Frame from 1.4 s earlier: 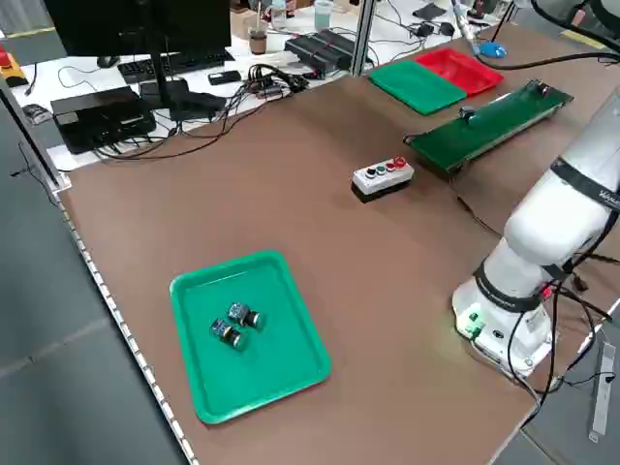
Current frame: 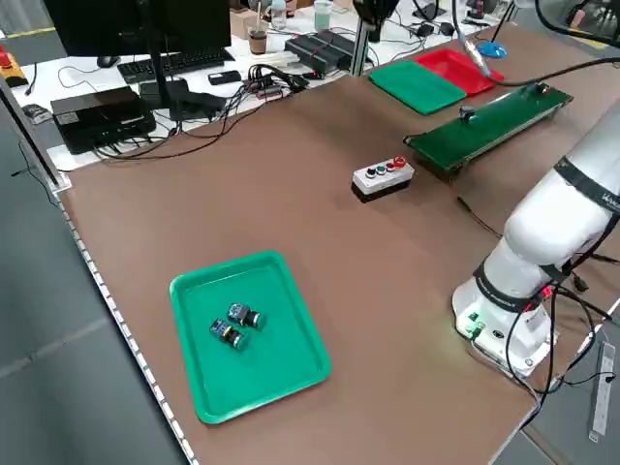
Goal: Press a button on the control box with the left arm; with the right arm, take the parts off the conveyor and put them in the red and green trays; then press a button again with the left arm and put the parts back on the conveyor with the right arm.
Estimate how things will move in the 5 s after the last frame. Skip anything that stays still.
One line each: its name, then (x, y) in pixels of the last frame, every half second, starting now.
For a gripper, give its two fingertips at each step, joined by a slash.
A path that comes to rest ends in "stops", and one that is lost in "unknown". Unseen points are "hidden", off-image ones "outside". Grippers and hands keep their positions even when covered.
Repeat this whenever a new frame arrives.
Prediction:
left gripper: (373, 41)/(377, 41) (379, 75)/(383, 75) (385, 109)/(388, 109) (390, 142)/(394, 142) (390, 153)/(394, 153) (390, 163)/(394, 163) (389, 164)/(393, 164) (388, 154)/(392, 154) (386, 145)/(390, 145) (380, 107)/(383, 107) (364, 27)/(368, 27)

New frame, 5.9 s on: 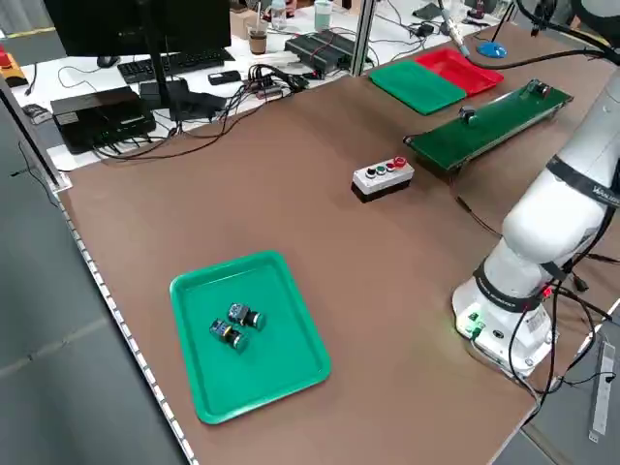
red-capped push-button part: (539, 87) (539, 87) (539, 87) (539, 87) (539, 87) (539, 87) (526, 68) (508, 57) (488, 65) (475, 71) (473, 75)
right gripper: (533, 35)/(540, 28) (530, 72)/(538, 63) (529, 88)/(537, 79) (529, 90)/(537, 81) (530, 90)/(538, 83) (532, 89)/(538, 84) (520, 70)/(525, 65) (503, 58)/(508, 54) (483, 66)/(489, 62) (470, 72)/(476, 68) (468, 75)/(474, 71)

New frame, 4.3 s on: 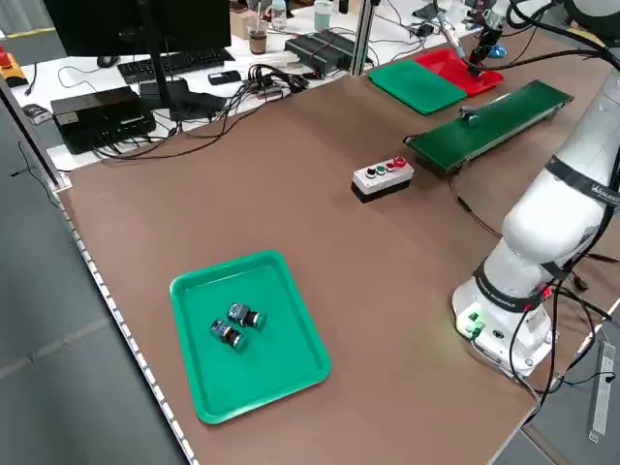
right gripper: (471, 71)/(477, 67) (469, 74)/(475, 70) (472, 69)/(480, 66) (481, 54)/(495, 51) (488, 45)/(506, 43) (483, 63)/(503, 65) (478, 81)/(501, 87) (467, 95)/(492, 103) (456, 103)/(480, 110) (457, 109)/(480, 116) (461, 113)/(477, 117)

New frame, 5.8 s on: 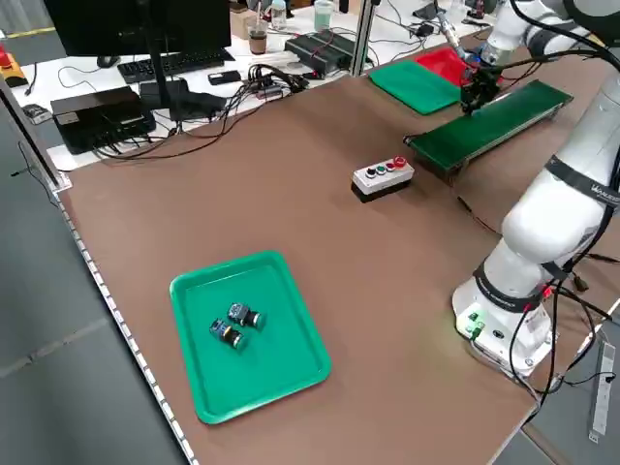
green-capped push-button part: (470, 108) (455, 99) (441, 89) (434, 86) stops
right gripper: (464, 108)/(474, 111) (449, 98)/(459, 101) (435, 88)/(444, 90) (429, 81)/(440, 82) (429, 76)/(443, 75) (429, 72)/(446, 68) outside outside outside outside outside

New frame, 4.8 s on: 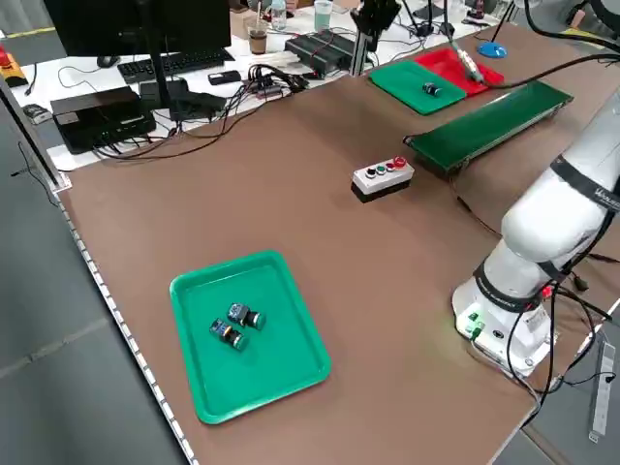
left gripper: (370, 50)/(374, 50) (373, 95)/(377, 95) (376, 128)/(379, 128) (377, 144)/(381, 144) (379, 160)/(383, 160) (380, 170)/(384, 170) (380, 170)/(384, 170) (366, 117)/(370, 117) (355, 76)/(358, 76) outside outside

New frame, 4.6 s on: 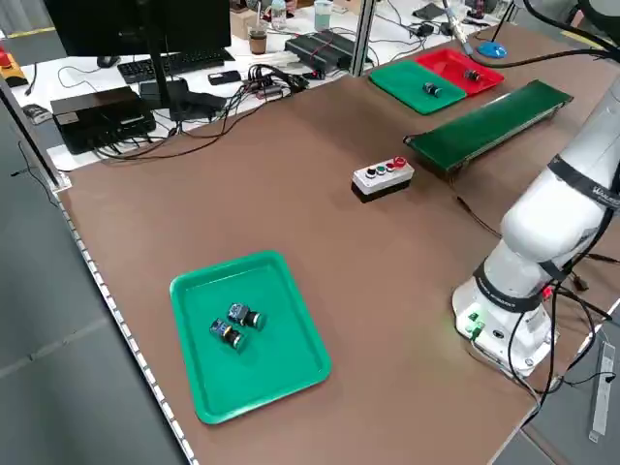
red-capped push-button part: (473, 76) (473, 76) (473, 76) (473, 76) (473, 76) (478, 69) (488, 57) (497, 45) (516, 49) (536, 63) (537, 74)
right gripper: outside outside (474, 44)/(485, 39) (471, 58)/(481, 53) (467, 71)/(476, 67) (472, 70)/(480, 66) (481, 58)/(489, 54) (491, 46)/(498, 42) (510, 51)/(517, 47) (530, 65)/(537, 60) (531, 76)/(538, 71)

